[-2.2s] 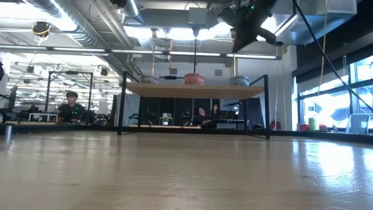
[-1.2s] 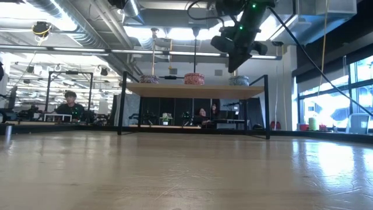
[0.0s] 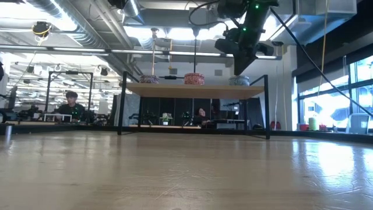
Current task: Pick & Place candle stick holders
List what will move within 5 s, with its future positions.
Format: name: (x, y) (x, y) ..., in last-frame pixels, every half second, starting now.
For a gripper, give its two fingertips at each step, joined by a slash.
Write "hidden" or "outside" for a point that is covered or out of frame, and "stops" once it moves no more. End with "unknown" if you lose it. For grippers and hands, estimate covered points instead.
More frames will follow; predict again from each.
robot's left gripper: outside outside outside outside outside outside outside (181, 12)/(181, 12) (184, 21)/(184, 20) stops
robot's right gripper: (236, 76)/(236, 76) (237, 76)/(237, 76) (239, 77)/(239, 77) (229, 47)/(229, 47) (231, 27)/(231, 27) outside outside (281, 16)/(281, 16) (264, 42)/(264, 42) (257, 64)/(257, 64) (255, 72)/(255, 72)

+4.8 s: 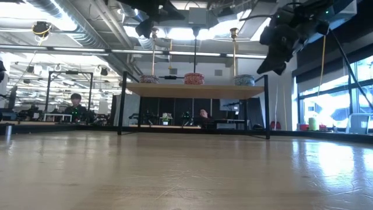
robot's left gripper: (184, 18)/(184, 18) (182, 22)/(182, 22) (182, 23)/(182, 22) (182, 22)/(182, 22) (185, 16)/(185, 16) (189, 5)/(189, 5) outside (179, 7)/(179, 7) (188, 48)/(188, 48) (206, 70)/(206, 70) (199, 77)/(199, 77)
robot's right gripper: (258, 73)/(258, 73) (252, 75)/(252, 75) (249, 77)/(249, 77) (248, 77)/(248, 77) (251, 56)/(251, 56) (257, 35)/(257, 35) (260, 27)/(260, 27) (254, 38)/(254, 38) (246, 38)/(246, 38) (250, 32)/(250, 32) (259, 35)/(259, 35)

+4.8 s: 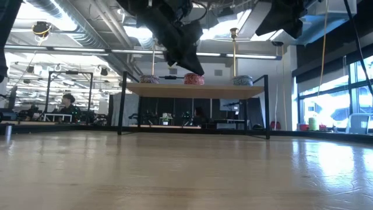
robot's left gripper: (202, 75)/(202, 75) (197, 78)/(197, 78) (197, 81)/(197, 81) (197, 81)/(197, 81) (209, 44)/(209, 44) (185, 36)/(185, 36) (186, 33)/(186, 33) (186, 32)/(186, 32) (186, 32)/(186, 32) (178, 20)/(178, 20) outside
robot's right gripper: (257, 34)/(257, 34) (260, 37)/(260, 37) (260, 36)/(260, 36) (260, 37)/(260, 37) (258, 41)/(258, 41) (251, 64)/(251, 64) (245, 75)/(245, 75) (246, 78)/(246, 78) (245, 78)/(245, 78) (245, 56)/(245, 56) (258, 10)/(258, 10)

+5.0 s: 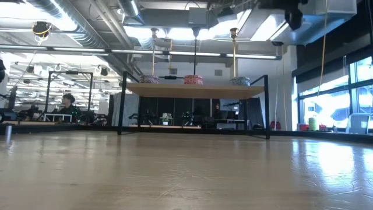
robot's left gripper: outside outside outside outside outside outside outside outside outside outside (105, 19)/(105, 19)
robot's right gripper: (258, 10)/(258, 10) outside (298, 2)/(298, 2) (319, 24)/(319, 24) (315, 32)/(315, 32) (305, 50)/(305, 50) (301, 53)/(301, 53) stops

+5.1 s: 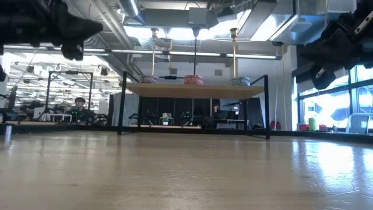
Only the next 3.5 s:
robot's left gripper: (103, 26)/(103, 26) (101, 52)/(101, 52) (102, 63)/(102, 63) stops

